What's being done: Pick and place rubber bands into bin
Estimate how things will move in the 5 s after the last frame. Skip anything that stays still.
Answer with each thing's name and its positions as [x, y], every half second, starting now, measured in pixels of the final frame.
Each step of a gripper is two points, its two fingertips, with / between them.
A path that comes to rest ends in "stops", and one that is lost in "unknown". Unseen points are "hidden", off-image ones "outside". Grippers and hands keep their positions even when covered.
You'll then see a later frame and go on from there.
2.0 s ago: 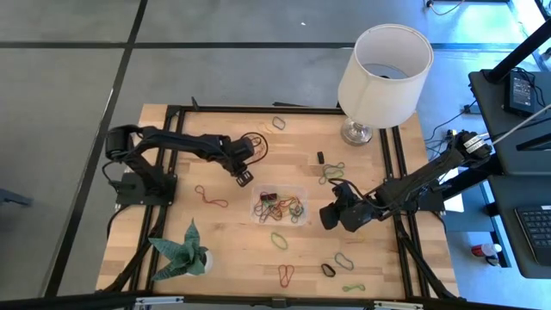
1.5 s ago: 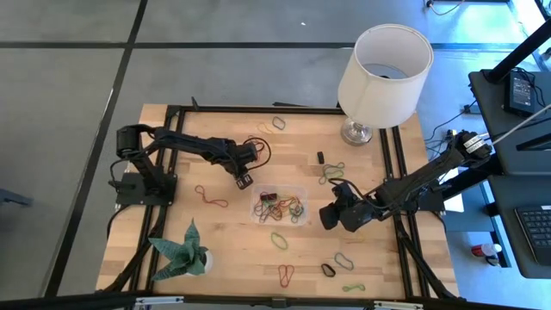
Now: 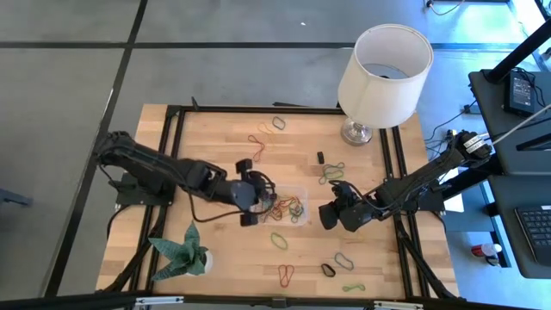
robot's left gripper: [268, 193]/[268, 193] [286, 203]/[286, 203] [289, 204]/[289, 204] [285, 211]/[285, 214] [273, 203]/[273, 208] [258, 202]/[258, 202] [232, 186]/[232, 186] [224, 185]/[224, 185] [221, 180]/[221, 180] [214, 178]/[214, 178] [214, 179]/[214, 179]
robot's right gripper: [319, 209]/[320, 209] [319, 212]/[320, 211] [319, 213]/[320, 212] [319, 213]/[320, 212] [322, 220]/[322, 220] [316, 234]/[316, 234] [333, 269]/[334, 268] [327, 270]/[331, 267] [323, 266]/[323, 266] [325, 265]/[327, 263] [322, 274]/[327, 270]

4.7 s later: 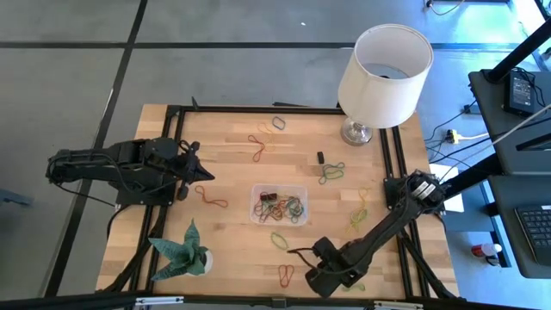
light green rubber band: [279, 241] [279, 241] [279, 241] [279, 241] [279, 241] [279, 241] [279, 241] hidden [279, 241] [277, 247] [275, 257]
robot's right gripper: [325, 269]/[329, 266] [324, 275]/[327, 273] [317, 263]/[317, 263] [286, 216]/[286, 216] [281, 215]/[281, 215] [283, 218]/[286, 214] [282, 216]/[287, 209] [290, 242]/[294, 238] [284, 260]/[290, 256] [280, 253]/[287, 243] [275, 248]/[276, 246]

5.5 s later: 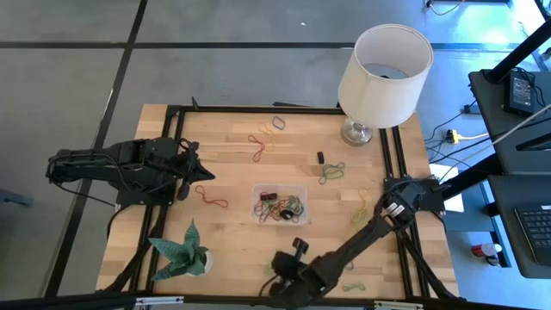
light green rubber band: [272, 267] hidden hidden hidden hidden [268, 210] stops
robot's left gripper: [215, 178]/[215, 178] [215, 178]/[215, 178] [215, 178]/[215, 178] [215, 178]/[215, 178] [215, 178]/[215, 178] [223, 173]/[223, 176] [229, 179]/[230, 186] [215, 200]/[215, 207] [213, 201]/[213, 202] [235, 187]/[235, 187] [284, 173]/[284, 173]
robot's right gripper: [275, 262]/[275, 262] [273, 230]/[273, 230] [268, 202]/[268, 202] [261, 210]/[264, 207] [266, 208]/[270, 204] [297, 200]/[297, 200] [336, 191]/[336, 191] [343, 189]/[343, 188] stops

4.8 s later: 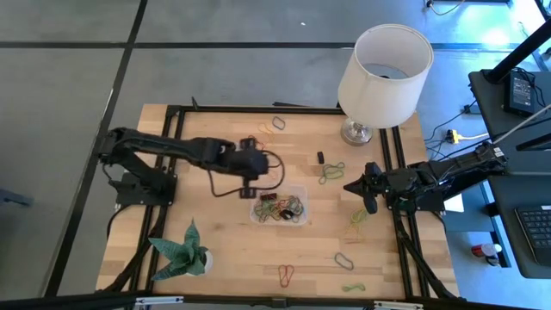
robot's left gripper: [263, 171]/[263, 171] [292, 188]/[292, 188] [290, 206]/[290, 206] [291, 201]/[291, 201] [284, 196]/[284, 199] [288, 186]/[288, 192] [287, 171]/[287, 171] [262, 156]/[262, 156] [241, 147]/[241, 147] [238, 147]/[238, 147] [235, 147]/[235, 147]
robot's right gripper: [343, 189]/[343, 188] [343, 189]/[343, 188] [343, 189]/[343, 188] [343, 189]/[343, 188] [343, 189]/[343, 188] [343, 189]/[344, 189] [343, 186]/[343, 186] [336, 182]/[336, 182] [335, 168]/[336, 168] [329, 170]/[332, 169] [329, 169]/[334, 167]

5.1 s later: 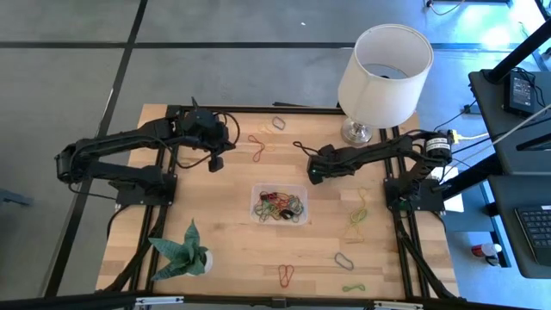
robot's left gripper: [235, 147]/[235, 147] [229, 154]/[229, 154] [227, 151]/[227, 152] [228, 153]/[228, 153] [229, 156]/[229, 156] [229, 157]/[229, 157] [229, 157]/[229, 157] [229, 159]/[229, 159] [229, 163]/[229, 163] [229, 163]/[229, 163] [238, 158]/[238, 159]
robot's right gripper: [329, 169]/[332, 168] [329, 170]/[329, 170] [334, 166]/[337, 165] [328, 165]/[335, 162] [334, 168]/[335, 168] [327, 160]/[327, 160] [287, 174]/[287, 174] [286, 199]/[286, 199] [286, 203]/[290, 200] [290, 201]/[296, 197] [321, 192]/[322, 191]

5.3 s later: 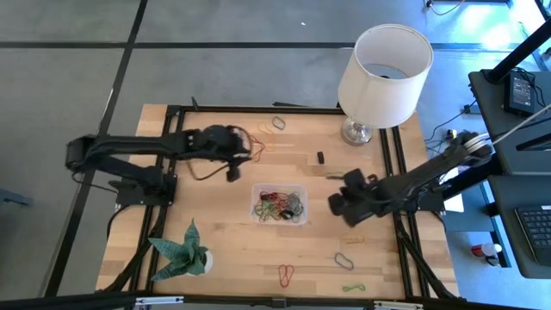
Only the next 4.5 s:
robot's left gripper: [251, 153]/[252, 158] [274, 136]/[278, 141] [271, 138]/[277, 140] [267, 140]/[273, 141] [272, 141]/[278, 143] [273, 144]/[273, 144] [277, 141]/[277, 142] [285, 163]/[285, 163] [284, 198]/[284, 198] [277, 215]/[277, 215]

